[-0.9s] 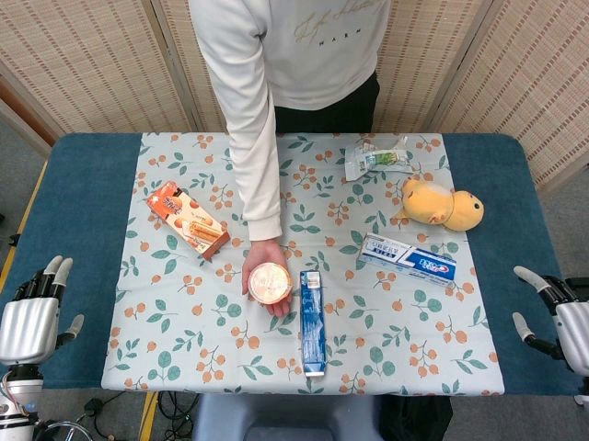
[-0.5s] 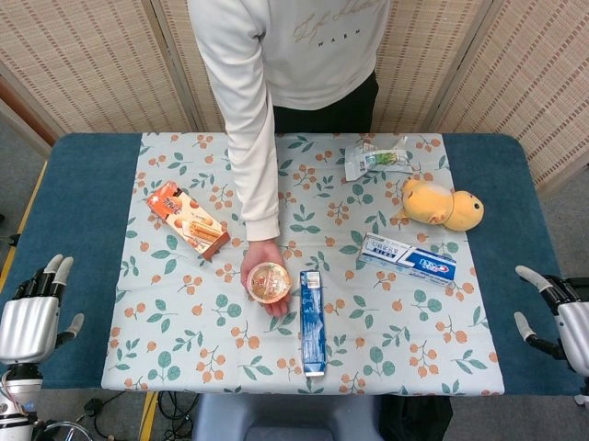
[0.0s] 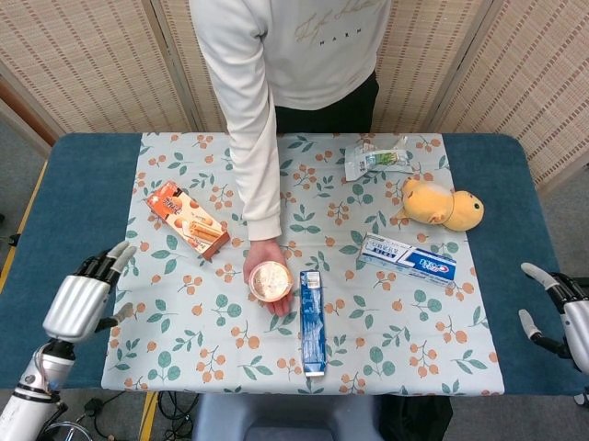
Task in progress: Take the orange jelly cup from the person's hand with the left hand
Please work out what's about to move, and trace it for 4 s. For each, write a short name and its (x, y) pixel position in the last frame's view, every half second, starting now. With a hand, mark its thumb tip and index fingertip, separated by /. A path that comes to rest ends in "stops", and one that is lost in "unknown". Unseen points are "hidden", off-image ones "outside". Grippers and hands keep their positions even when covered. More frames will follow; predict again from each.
orange jelly cup: (271, 281) (270, 281) (270, 281) (270, 281) (268, 282) (240, 285) (198, 290) (187, 291) (187, 290)
left robot hand: (130, 305)/(134, 247) (201, 309)/(231, 261) (244, 307)/(281, 269) (265, 304)/(304, 271) (261, 301)/(294, 272) (232, 303)/(259, 272) (191, 308)/(215, 275) (180, 308)/(206, 269) (155, 302)/(172, 252)

